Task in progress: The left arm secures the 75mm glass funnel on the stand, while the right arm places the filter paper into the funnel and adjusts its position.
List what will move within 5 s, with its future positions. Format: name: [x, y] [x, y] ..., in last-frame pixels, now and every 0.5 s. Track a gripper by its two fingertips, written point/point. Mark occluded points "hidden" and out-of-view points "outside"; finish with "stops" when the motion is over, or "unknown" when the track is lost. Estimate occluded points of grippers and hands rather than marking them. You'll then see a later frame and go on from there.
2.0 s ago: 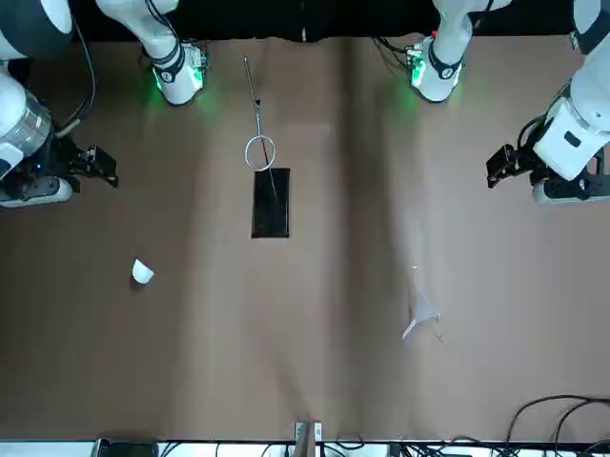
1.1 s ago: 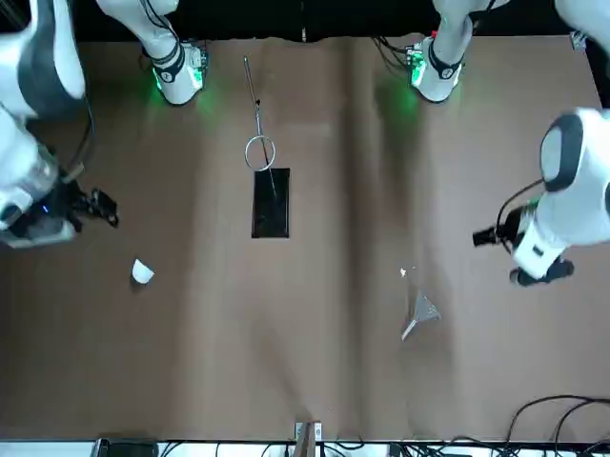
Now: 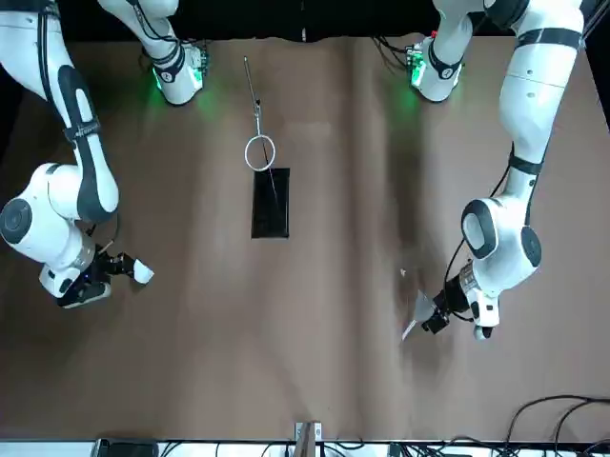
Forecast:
clear glass funnel: [421, 312] [420, 314] [420, 315] [418, 317] [418, 320] [421, 323] [428, 307] [427, 286] [414, 265] [399, 249] [393, 245]
white folded filter paper: [142, 272] [142, 272] [142, 272] [142, 272] [141, 268] [131, 256] [135, 242] [152, 219] [165, 194] [171, 187] [173, 184]
left gripper: [139, 275]/[139, 268] [140, 276]/[140, 268] [142, 277]/[142, 268] [139, 277]/[140, 271] [138, 274]/[139, 268] [127, 261]/[128, 256] [130, 247]/[131, 242] [148, 224]/[148, 218] [161, 199]/[161, 193] [168, 192]/[168, 186] [170, 189]/[170, 183]
right gripper: [428, 331]/[422, 325] [428, 328]/[423, 323] [428, 325]/[423, 320] [428, 324]/[424, 319] [429, 324]/[425, 319] [434, 327]/[429, 321] [440, 313]/[436, 307] [438, 290]/[434, 284] [422, 270]/[419, 264] [400, 252]/[397, 245] [391, 244]/[388, 237]

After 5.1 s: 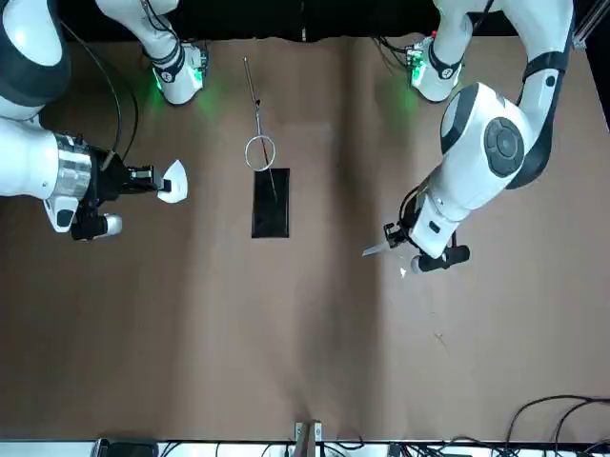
clear glass funnel: [393, 245] [388, 247] [379, 244] [365, 233] [315, 191] [275, 143] [256, 124] [250, 121] [252, 125] [253, 131] [254, 143]
white folded filter paper: [173, 184] [173, 184] [173, 184] [173, 184] [173, 184] [174, 184] [173, 184] [173, 184] [173, 184] [174, 182] [193, 170]
left gripper: [171, 189]/[171, 183] [171, 189]/[171, 183] [171, 189]/[171, 183] [171, 189]/[171, 183] [171, 189]/[171, 183] [171, 189]/[171, 183] [171, 189]/[171, 183] [170, 189]/[170, 183] [170, 188]/[170, 183] [171, 187]/[171, 181] [190, 176]/[190, 171]
right gripper: [390, 244]/[387, 236] [383, 236]/[381, 230] [381, 231]/[377, 227] [379, 228]/[374, 225] [323, 176]/[318, 173] [285, 128]/[279, 124] [268, 112]/[262, 108] [263, 110]/[257, 105] [264, 116]/[258, 112] [263, 123]/[257, 119] [263, 136]/[257, 132]

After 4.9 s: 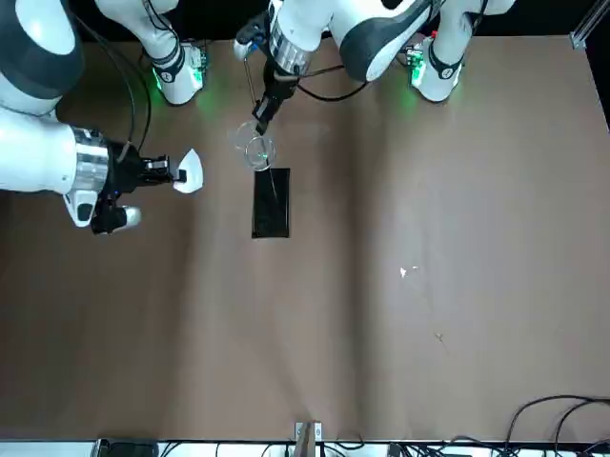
white folded filter paper: [189, 172] [204, 162] [211, 158] [213, 156] [215, 154] [230, 143] [242, 138] [256, 145] [258, 145] [263, 144] [264, 145]
left gripper: [186, 179]/[186, 173] [202, 169]/[201, 163] [208, 165]/[207, 159] [210, 163]/[209, 158] [213, 162]/[212, 156] [228, 150]/[227, 144] [238, 146]/[237, 140] [253, 152]/[252, 147] [254, 151]/[254, 146] [259, 151]/[257, 144] [263, 149]/[261, 143]
right gripper: [263, 134]/[257, 130] [262, 139]/[257, 135] [262, 145]/[256, 141] [262, 150]/[256, 147] [261, 156]/[255, 152] [271, 169]/[265, 166] [335, 198]/[324, 197] [425, 219]/[419, 214] [457, 206]/[450, 201] [447, 207]/[442, 200] [460, 229]/[456, 221]

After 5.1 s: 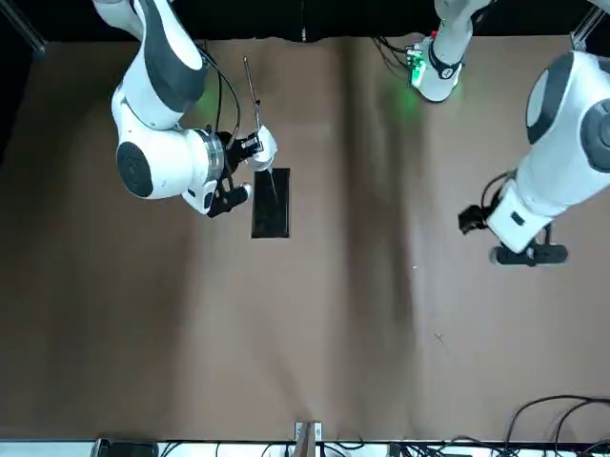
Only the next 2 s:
left gripper: [263, 149]/[261, 143] [260, 149]/[257, 140] [251, 152]/[246, 139] [212, 179]/[209, 170] [150, 194]/[149, 183]
right gripper: [463, 233]/[459, 226] [501, 222]/[499, 214] [516, 182]/[513, 175] [515, 187]/[512, 179] [525, 187]/[522, 179]

